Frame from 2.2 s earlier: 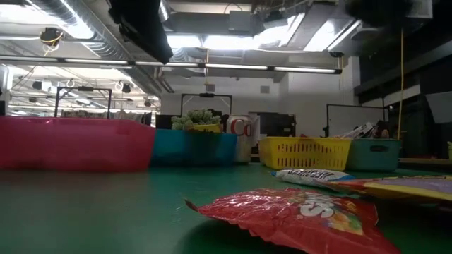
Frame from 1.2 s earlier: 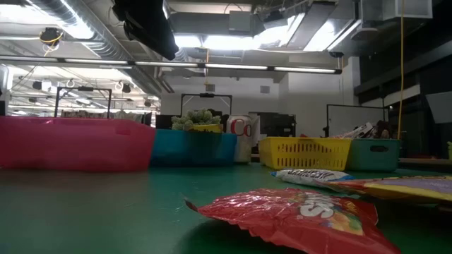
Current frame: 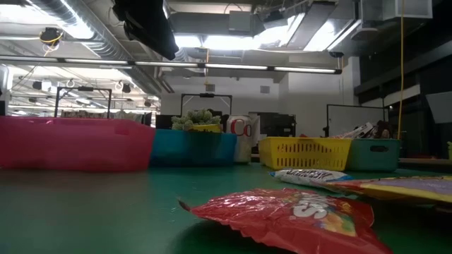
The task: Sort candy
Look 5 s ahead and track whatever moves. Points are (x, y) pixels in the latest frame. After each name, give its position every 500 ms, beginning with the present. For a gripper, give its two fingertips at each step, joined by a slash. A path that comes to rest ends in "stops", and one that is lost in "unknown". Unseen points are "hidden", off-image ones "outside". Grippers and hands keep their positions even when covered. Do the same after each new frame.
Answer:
green candy in clear wrapper: hidden (266, 95) (215, 79) (140, 68) (103, 78) (76, 111) hidden hidden hidden hidden hidden
robot's left gripper: (174, 58)/(176, 52) (174, 58)/(176, 52) (168, 51)/(167, 43) (147, 24)/(137, 3) (143, 3)/outside (144, 3)/outside (144, 3)/outside outside outside outside outside
robot's right gripper: outside (358, 122)/(358, 122) (215, 71)/(215, 71) (156, 85)/(156, 85) (114, 92)/(114, 92) (111, 92)/(117, 95) (120, 86)/(131, 91) (154, 72)/(160, 76) (171, 68)/(173, 73) (172, 69)/(174, 74) (180, 72)/(180, 76)

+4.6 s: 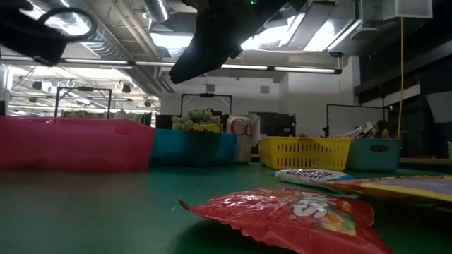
white and blue candy bar: (311, 178) (311, 178) (311, 178) (311, 178) (311, 178) (311, 178) (311, 178) (311, 178) (312, 177) (305, 143) (294, 101)
robot's left gripper: outside outside (52, 96)/(52, 96) (128, 67)/(128, 67) (130, 75)/(130, 75) (131, 76)/(131, 75) (131, 75)/(131, 75) (133, 75)/(134, 74) (134, 75)/(134, 73) (140, 72)/(141, 71) (141, 72)/(142, 70)
robot's right gripper: (172, 69)/(174, 74) (190, 70)/(189, 75) (247, 56)/(238, 66) (302, 89)/(299, 97) (311, 116)/(322, 123) (270, 113)/(289, 123) (280, 116)/(300, 127) (293, 181)/(313, 181) (301, 188)/(312, 188) (302, 163)/(307, 162) (291, 95)/(292, 93)

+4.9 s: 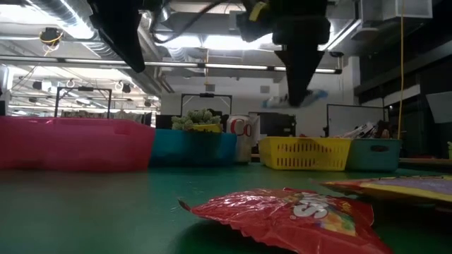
red Skittles bag: (291, 220) (291, 220) (291, 220) (291, 220) (291, 220) (299, 219) (313, 216) (326, 213) (320, 164) (313, 116) (307, 67)
white and blue candy bar: (295, 99) (292, 108) (291, 114) hidden hidden hidden hidden hidden hidden hidden hidden
robot's left gripper: (141, 72)/(142, 70) (141, 72)/(142, 70) (145, 70)/(146, 68) (174, 42)/(172, 32) outside (225, 56)/(186, 4) (253, 178)/(209, 200) (242, 248)/outside (231, 203)/(231, 203) (291, 64)/(291, 64) (298, 70)/(298, 70)
robot's right gripper: (291, 104)/(292, 103) (284, 100)/(284, 98) (293, 114)/(294, 113) (291, 114)/(293, 113) (298, 97)/(299, 98) (304, 67)/(302, 70) (311, 55)/(304, 60) (324, 39)/(312, 46) (368, 39)/(354, 49) (396, 35)/(372, 52) outside/(400, 9)

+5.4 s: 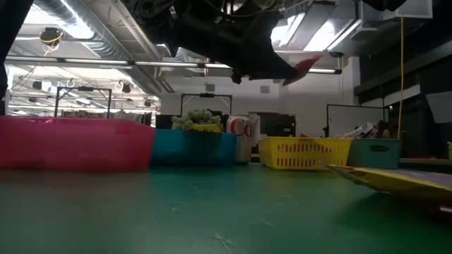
red Skittles bag: (302, 70) (294, 135) (298, 136) stops
red candy in clear wrapper: hidden hidden hidden hidden hidden hidden hidden hidden hidden (198, 18) (164, 47)
robot's left gripper: (294, 72)/(294, 72) (288, 76)/(292, 74) (288, 77)/(292, 74) (288, 76)/(293, 73) (289, 76)/(293, 74) (289, 76)/(293, 74) (289, 75)/(294, 73) (282, 39)/(285, 34) outside outside outside
robot's right gripper: outside/(392, 3) outside/(391, 3) outside outside outside outside outside outside outside outside/(200, 0) (161, 26)/(161, 28)

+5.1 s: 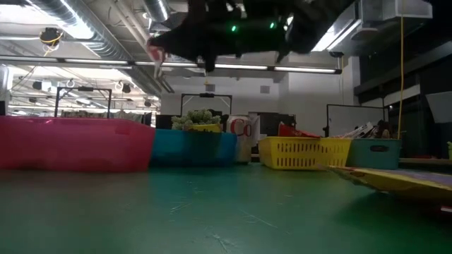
red candy in clear wrapper: (155, 54) (134, 78) (130, 96) hidden hidden hidden hidden hidden hidden hidden hidden
robot's right gripper: (155, 34)/(156, 35) (133, 60)/(137, 63) (124, 81)/(134, 86) (134, 82)/(142, 86) (295, 62)/(277, 72) (448, 92)/(397, 96) outside/(438, 155) outside/(433, 180) outside/(434, 192) outside/(444, 190) outside/(443, 187)

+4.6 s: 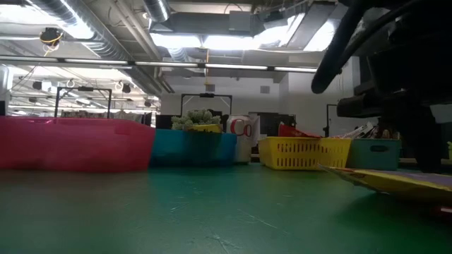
flat silvery candy packet: hidden hidden (313, 79) (302, 92) (294, 103) hidden hidden hidden hidden hidden hidden
robot's left gripper: outside outside outside outside outside outside outside (294, 108)/(282, 122) (330, 135)/(312, 164) (341, 143)/(325, 169) (344, 142)/(324, 170)
robot's right gripper: outside/(442, 189) outside/(441, 178) (358, 90)/(345, 90) (302, 96)/(299, 93) (296, 104)/(294, 102) (297, 108)/(294, 103) (297, 108)/(293, 102) (297, 108)/(293, 102) (295, 108)/(292, 102) (295, 108)/(291, 101) (299, 104)/(298, 108)

